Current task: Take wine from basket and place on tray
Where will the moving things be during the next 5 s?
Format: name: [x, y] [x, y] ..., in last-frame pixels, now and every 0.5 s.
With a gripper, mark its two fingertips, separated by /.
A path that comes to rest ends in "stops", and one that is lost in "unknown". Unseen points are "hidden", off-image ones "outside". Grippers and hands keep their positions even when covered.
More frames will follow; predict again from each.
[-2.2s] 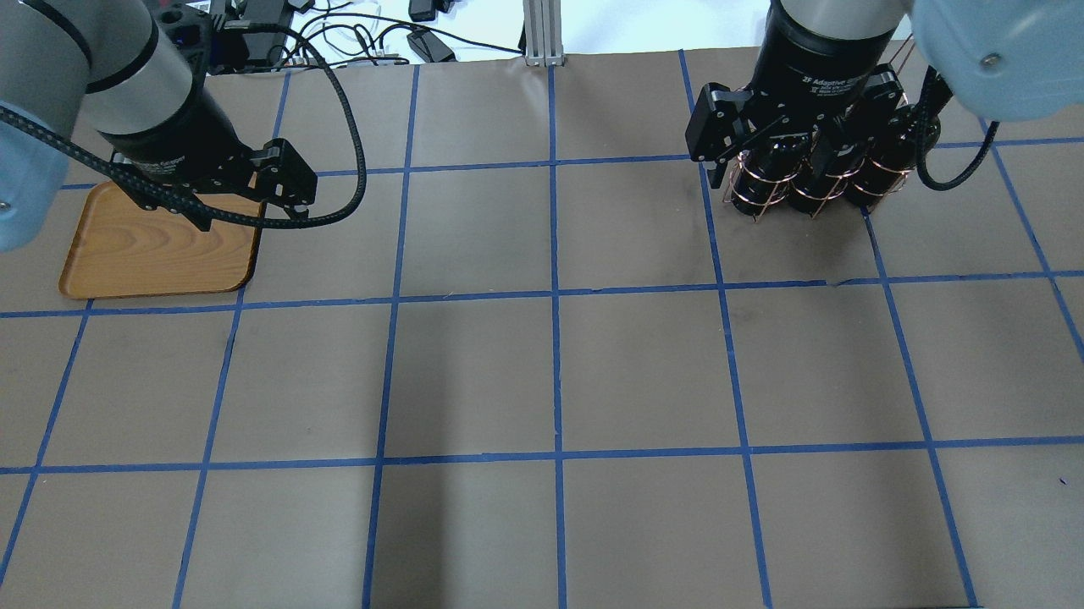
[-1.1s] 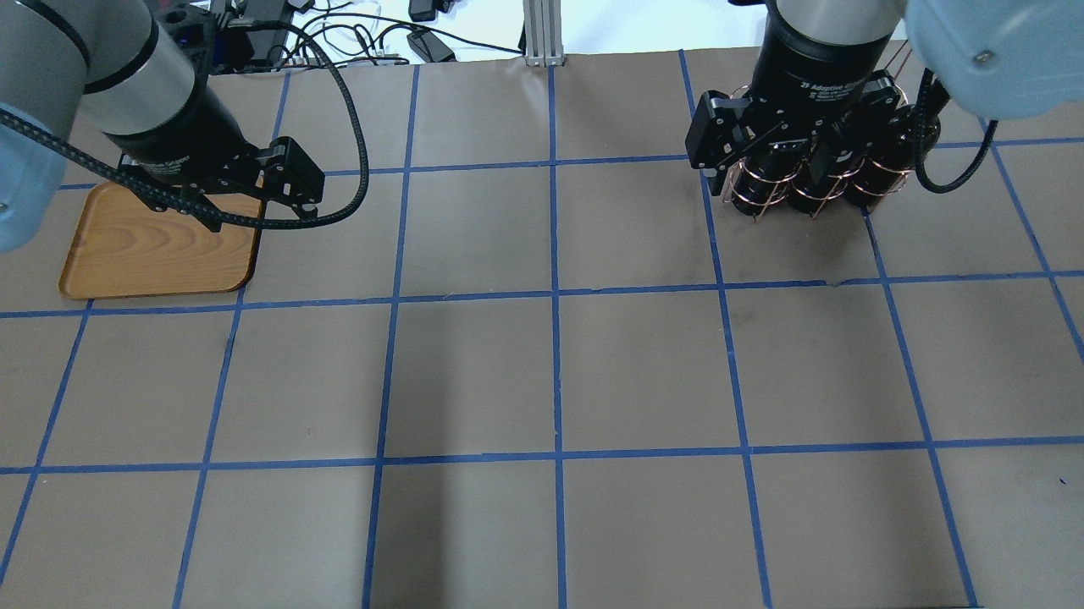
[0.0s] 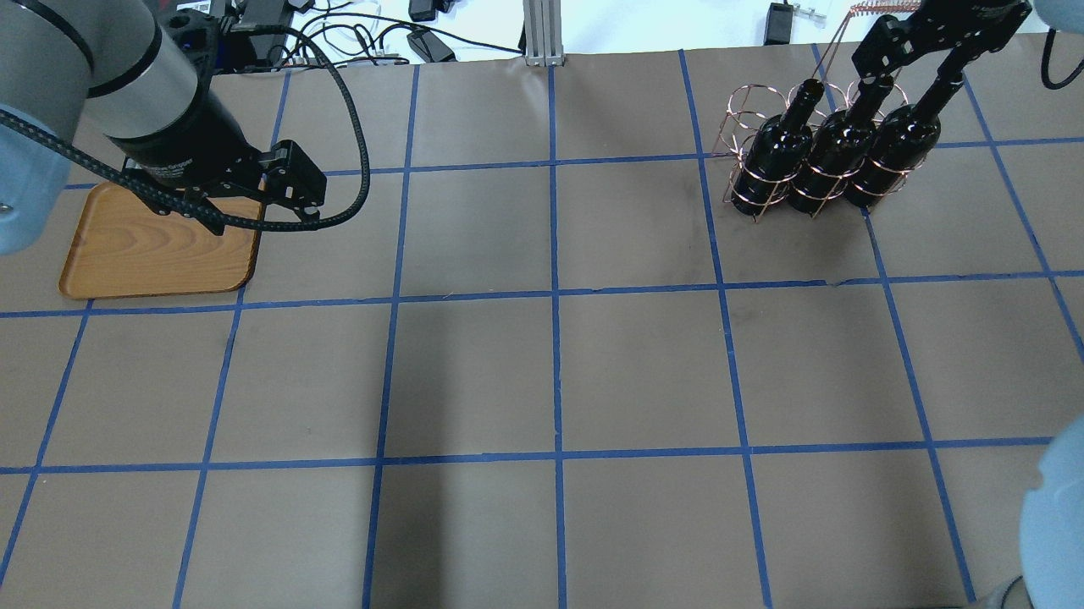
dark wine bottle: [837, 154] [837, 154] [837, 154] [840, 140] [865, 106] [875, 138] [784, 198] [640, 258] [512, 298] [475, 312] [462, 317]
robot's right gripper: [870, 86]/[947, 71] [852, 84]/[924, 75] [848, 92]/[909, 85] [859, 92]/[885, 89] [895, 37]/[924, 33] [934, 38]/[968, 33] [814, 142]/[846, 140] [624, 201]/[654, 202] [480, 250]/[508, 254] [447, 267]/[475, 271] [431, 272]/[459, 277]

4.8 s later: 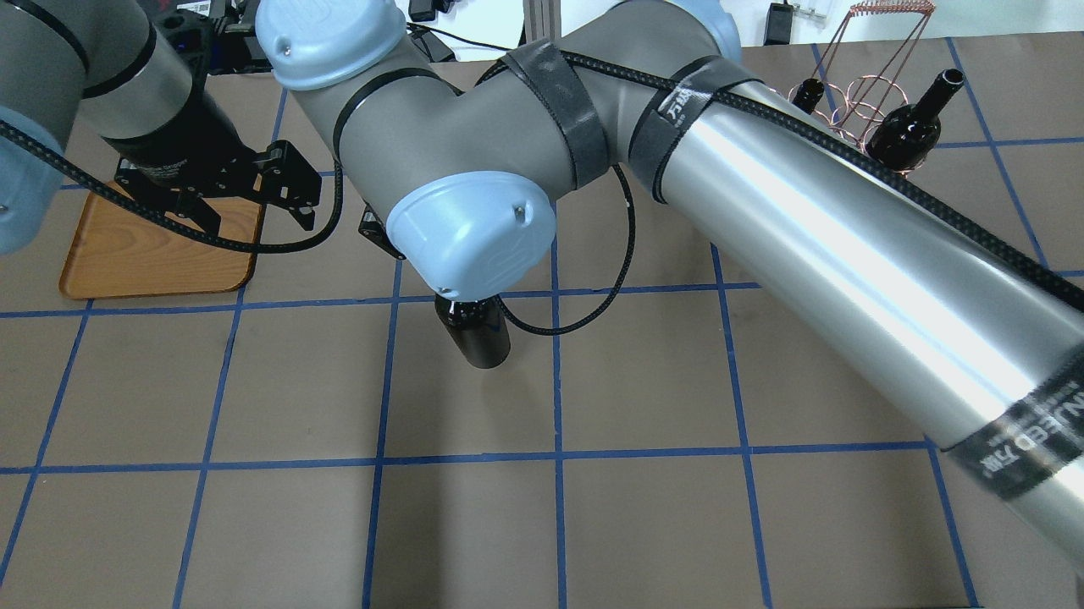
dark wine bottle: [471, 315] [453, 319] [434, 323] [414, 326] stops
robot's left gripper: [219, 227]/[307, 222] [218, 227]/[307, 222] [218, 227]/[306, 222] [218, 227]/[306, 222] [218, 226]/[306, 220] [217, 224]/[305, 218] [202, 219]/[290, 211] [155, 212]/[244, 205] [131, 220]/[220, 212] [138, 227]/[226, 218] [199, 226]/[281, 220]
robot's right gripper: [442, 268]/[470, 272] [421, 276]/[448, 282] [404, 279]/[431, 287] [388, 282]/[414, 291] [386, 283]/[412, 292] [385, 283]/[411, 292] [382, 286]/[409, 295] [366, 285]/[414, 305] [345, 272]/[420, 302] [430, 210]/[514, 236] [627, 137]/[725, 151]

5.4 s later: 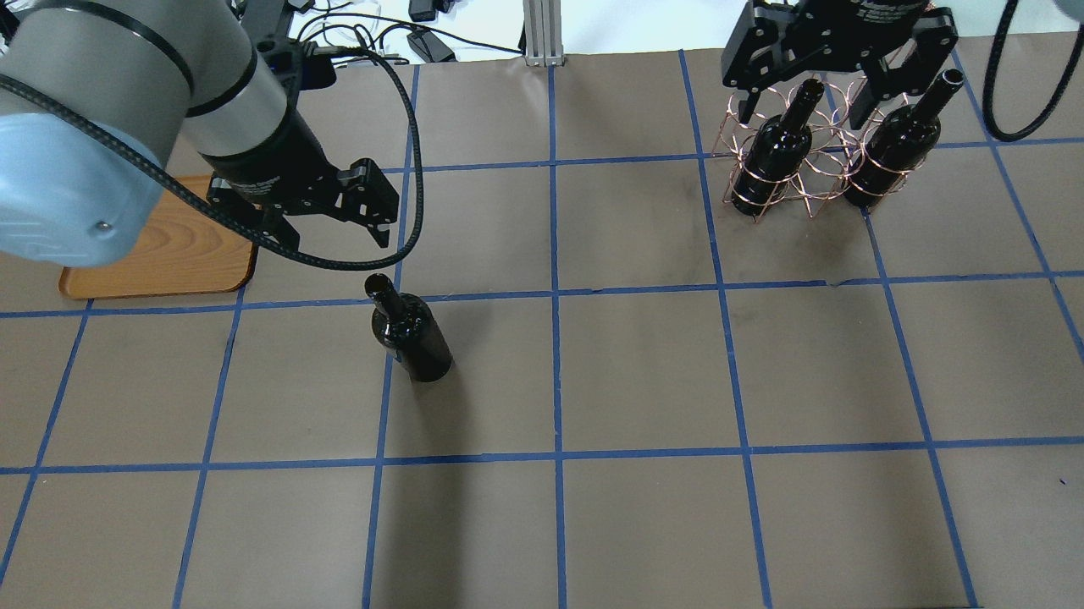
dark wine bottle: [410, 333] [410, 333] [410, 333] [410, 333] [406, 324] [342, 254] [234, 196] [131, 183] [100, 187] [109, 199] [117, 196]
robot's left gripper: [301, 246]/[385, 240] [339, 276]/[416, 271] [349, 292]/[414, 290] [356, 291]/[408, 289] [371, 288]/[397, 287] [313, 211]/[341, 213] [148, 135]/[176, 137] [9, 131]/[34, 133] [8, 144]/[31, 145] [22, 150]/[44, 150] [25, 156]/[47, 155]
robot's right gripper: [751, 114]/[854, 120] [768, 136]/[872, 140] [768, 141]/[871, 144] [766, 118]/[868, 120] stops

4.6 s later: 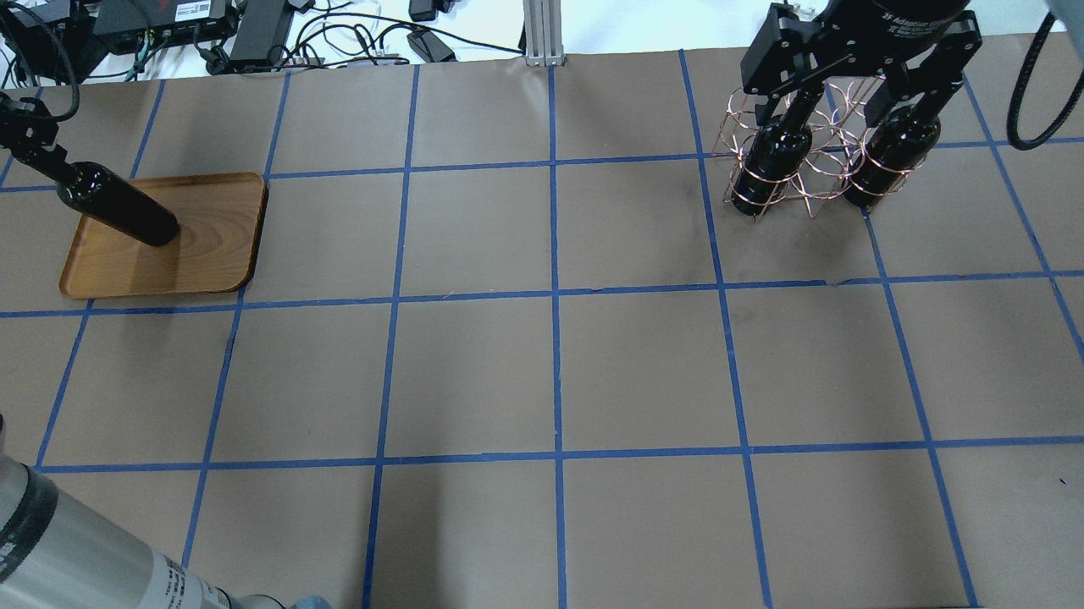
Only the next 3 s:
robot's left gripper: [24, 153]/[46, 153] [26, 155]/[48, 155] [13, 143]/[61, 141] [15, 116]/[87, 112] [107, 118]/[189, 111] [223, 145]/[311, 137] [239, 166]/[332, 163]

